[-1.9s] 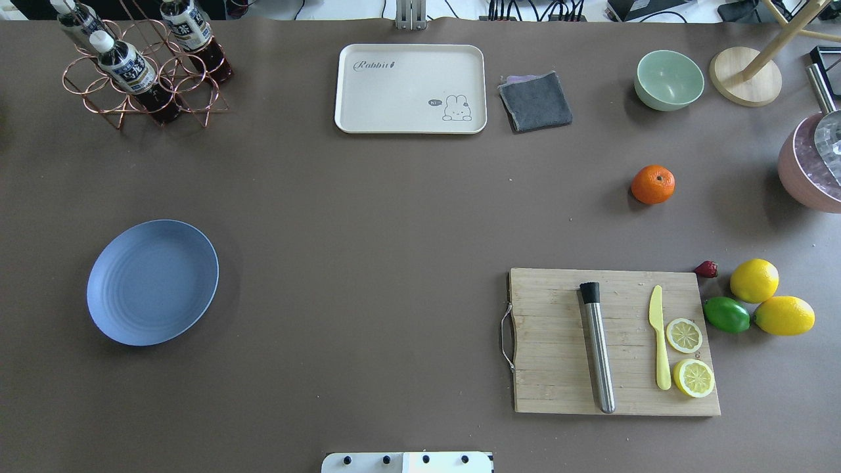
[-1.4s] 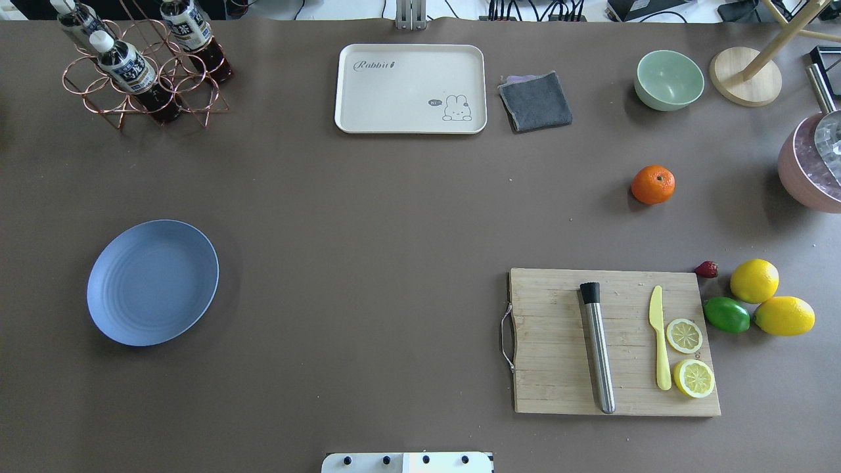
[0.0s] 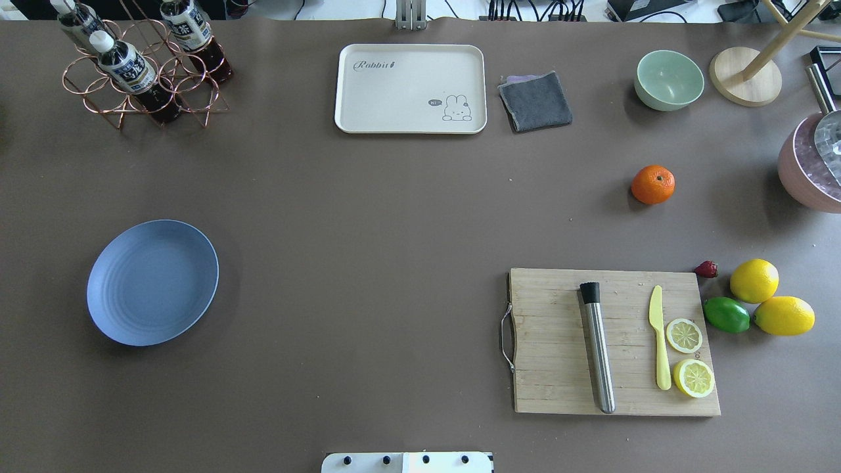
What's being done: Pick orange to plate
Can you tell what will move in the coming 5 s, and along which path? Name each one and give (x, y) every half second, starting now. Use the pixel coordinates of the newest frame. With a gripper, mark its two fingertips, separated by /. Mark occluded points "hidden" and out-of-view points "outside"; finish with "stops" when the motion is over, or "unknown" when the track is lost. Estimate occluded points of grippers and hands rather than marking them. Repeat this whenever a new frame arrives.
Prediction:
blue plate: (152, 282) (152, 282) (152, 282) (152, 282) (152, 282) (156, 284) (173, 260) (259, 221) (372, 237) (406, 241) (417, 239)
robot's left gripper: outside outside (4, 218)/(41, 223) (74, 254)/(109, 258) (91, 268)/(114, 271) (105, 275)/(112, 276) (113, 257)/(115, 257) (200, 214)/(202, 214) (316, 236)/(318, 236) (356, 239)/(359, 239) (287, 210)/(318, 205)
robot's right gripper: outside (806, 182)/outside (741, 190)/(790, 191) (730, 189)/(779, 191) (729, 188)/(778, 190) (729, 188)/(778, 190) (729, 188)/(778, 190) (729, 187)/(777, 190) (729, 187)/(777, 190) (727, 186)/(775, 188) (719, 180)/(767, 182)

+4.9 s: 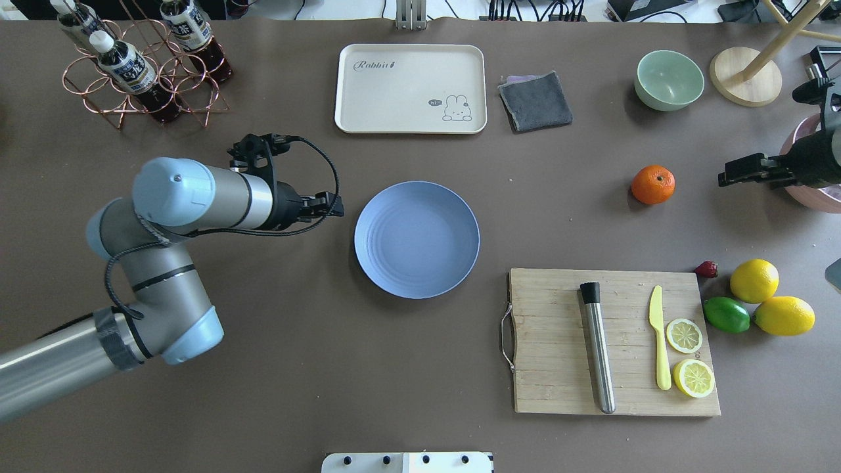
orange: (653, 185) (653, 185) (653, 185) (653, 185) (653, 185) (653, 185) (644, 179) (618, 172) (518, 194) (423, 232) (417, 239)
robot's left gripper: (307, 215)/(333, 211) (107, 173)/(145, 171) outside outside outside outside outside outside outside outside outside
robot's right gripper: (720, 181)/(768, 183) (697, 173)/(744, 174) (661, 163)/(710, 164) (641, 165)/(688, 162) (632, 179)/(678, 176) (631, 187)/(676, 183) (628, 189)/(667, 186) (598, 174)/(634, 174) (481, 187)/(519, 196) (406, 228)/(443, 240) (399, 237)/(435, 248)

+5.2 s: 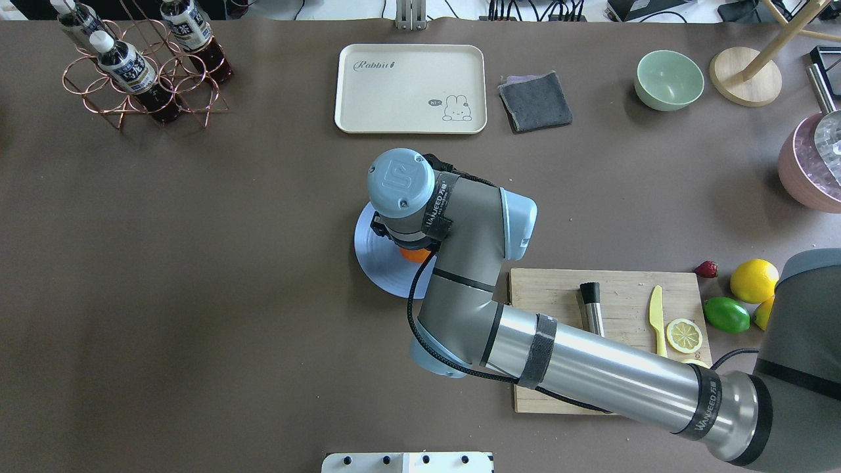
robot's right gripper: (400, 240)/(436, 250) (397, 213)/(443, 226) (517, 134)/(567, 142) (686, 112)/(738, 110) (818, 129)/outside outside outside outside outside stops

